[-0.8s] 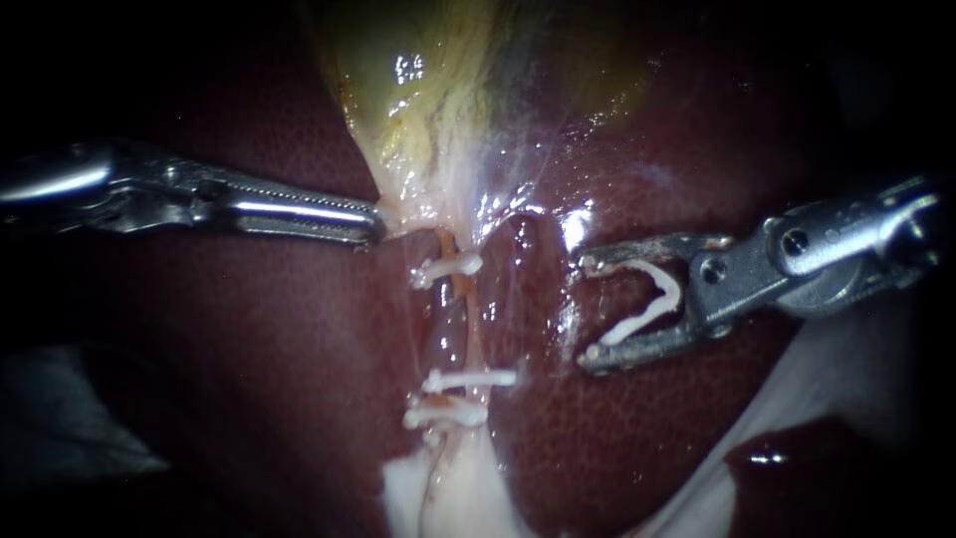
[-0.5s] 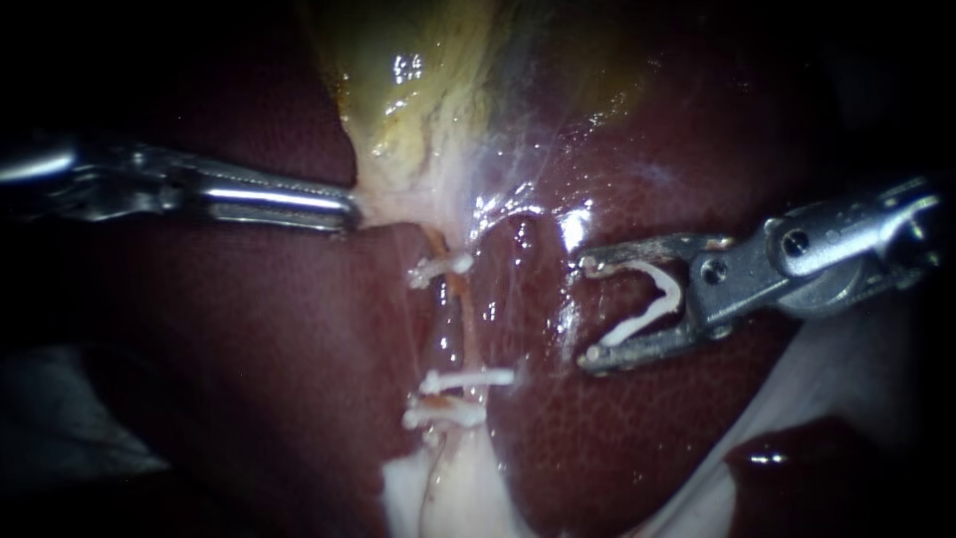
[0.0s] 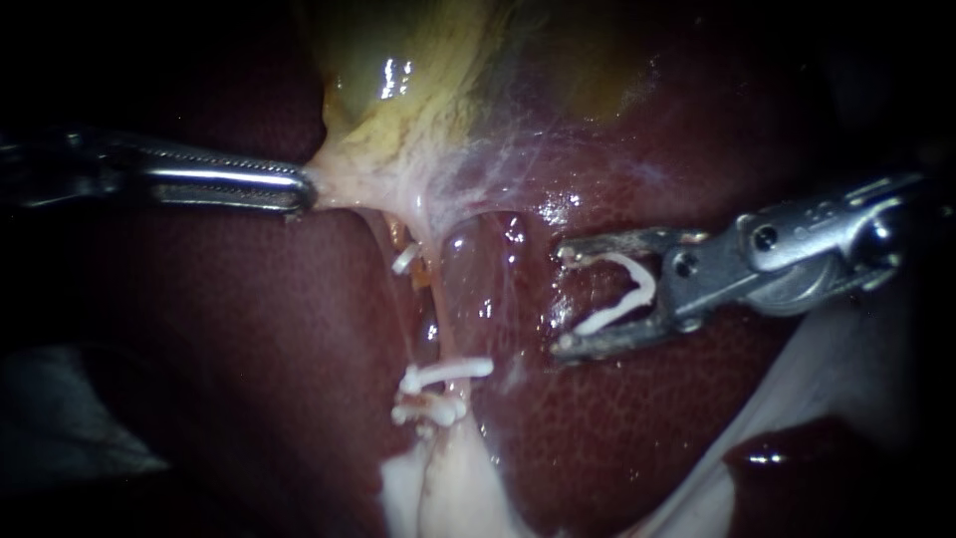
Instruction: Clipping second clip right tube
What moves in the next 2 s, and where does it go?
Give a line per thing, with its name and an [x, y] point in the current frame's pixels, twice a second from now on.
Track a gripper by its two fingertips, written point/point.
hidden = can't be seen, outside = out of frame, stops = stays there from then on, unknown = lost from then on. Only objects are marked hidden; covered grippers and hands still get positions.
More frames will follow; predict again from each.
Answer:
white surgical clip: [615, 293] [548, 316] [480, 339] [464, 362] [448, 385]
right gripper: [562, 251]/[554, 350] [504, 283]/[490, 365] [447, 315]/[426, 380] [420, 349]/[411, 403] [394, 383]/[397, 426]

